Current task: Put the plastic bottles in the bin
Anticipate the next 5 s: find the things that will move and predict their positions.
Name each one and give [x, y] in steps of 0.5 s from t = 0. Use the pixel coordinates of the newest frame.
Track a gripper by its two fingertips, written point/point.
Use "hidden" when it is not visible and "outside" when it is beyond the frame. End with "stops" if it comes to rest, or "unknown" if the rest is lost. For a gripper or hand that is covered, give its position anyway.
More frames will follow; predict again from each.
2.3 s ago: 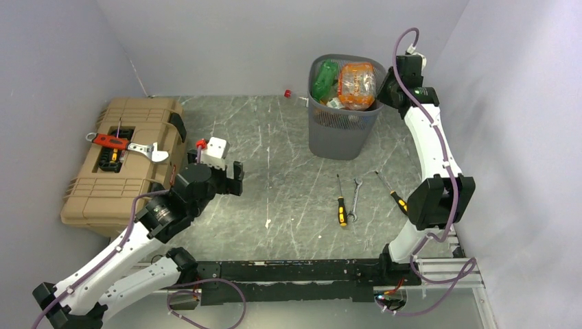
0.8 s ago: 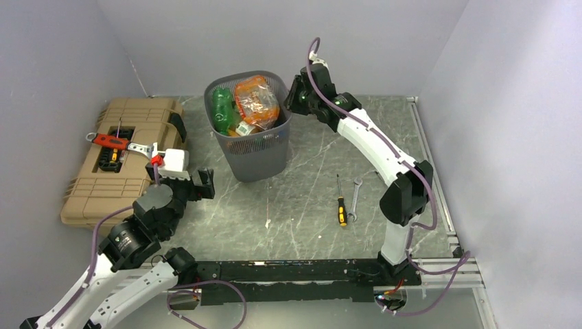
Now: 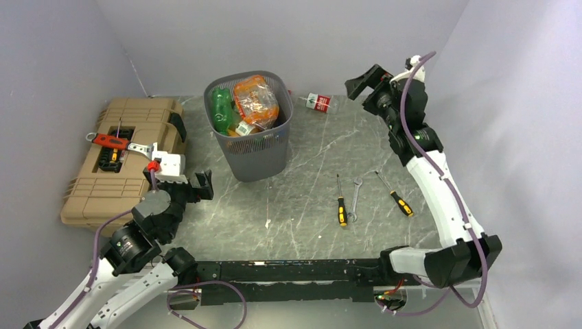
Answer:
clear bottle with red cap: [312, 101] [312, 101] [312, 101] [312, 101] [311, 101] [310, 101] [310, 102] [316, 95] [333, 100] [337, 126] [326, 153]
robot's left gripper: [178, 168]/[210, 170] [182, 168]/[213, 171] [184, 167]/[215, 171] [189, 167]/[220, 171] [189, 167]/[220, 172] [192, 168]/[221, 172] [187, 168]/[217, 172] [185, 168]/[215, 172] [191, 157]/[221, 161] [275, 116]/[289, 137] [306, 128]/[308, 152]
robot's right gripper: [345, 83]/[367, 96] [320, 112]/[341, 113] [312, 101]/[331, 91] [309, 111]/[326, 99] [310, 110]/[328, 98] [311, 114]/[326, 103] [312, 116]/[322, 109] [315, 114]/[326, 109] [333, 109]/[348, 110] [329, 162]/[336, 151] [320, 176]/[324, 164]

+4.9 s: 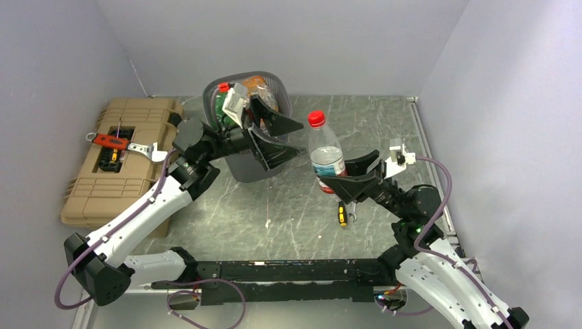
clear bottle with red cap: [326, 153] [320, 158] [320, 159] [289, 130] [253, 97] [230, 91] [241, 97] [247, 105] [248, 104] [241, 109] [244, 109]
robot's left gripper: [303, 125]/[306, 149] [327, 152]/[329, 170] [328, 156]/[329, 167] [311, 139]/[315, 151] [245, 82]/[258, 90] [227, 68]/[239, 73] [236, 92]/[245, 92] [247, 107]/[254, 104] [224, 94]/[247, 93] [222, 93]/[240, 93] [237, 97]/[245, 98]
robot's right gripper: [321, 175]/[325, 163] [316, 180]/[319, 167] [314, 188]/[318, 167] [332, 192]/[342, 168] [342, 185]/[359, 169] [341, 186]/[359, 172] [338, 187]/[358, 174] [336, 186]/[356, 175] stops

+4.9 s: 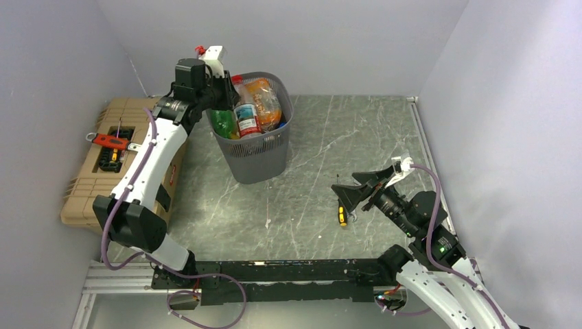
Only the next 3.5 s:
grey mesh bin: [250, 127] [250, 127] [250, 127] [262, 128] [278, 130] [294, 131] [301, 130] [301, 130]
clear bottle with red cap: [245, 109] [242, 109] [240, 109] [252, 110] [269, 110] [286, 111] [293, 109] [293, 109]
green plastic bottle: [224, 116] [224, 116] [224, 116] [237, 114] [253, 112] [269, 109] [276, 107] [276, 107]
crushed orange bottle: [263, 104] [262, 104] [262, 104] [276, 107] [294, 112] [312, 116] [319, 115] [319, 115]
robot's left gripper: [236, 98]/[241, 98] [214, 88]/[242, 89] [193, 108]/[219, 106] [208, 116]/[213, 115] [228, 110]/[229, 110] [258, 100]/[258, 100] [238, 92]/[265, 91] [179, 115]/[208, 99]
robot's right gripper: [333, 184]/[352, 173] [333, 184]/[352, 173] [334, 186]/[352, 174] [336, 187]/[354, 175] [336, 187]/[354, 175] [337, 185]/[356, 174] [349, 179]/[371, 168] [377, 155]/[404, 155]

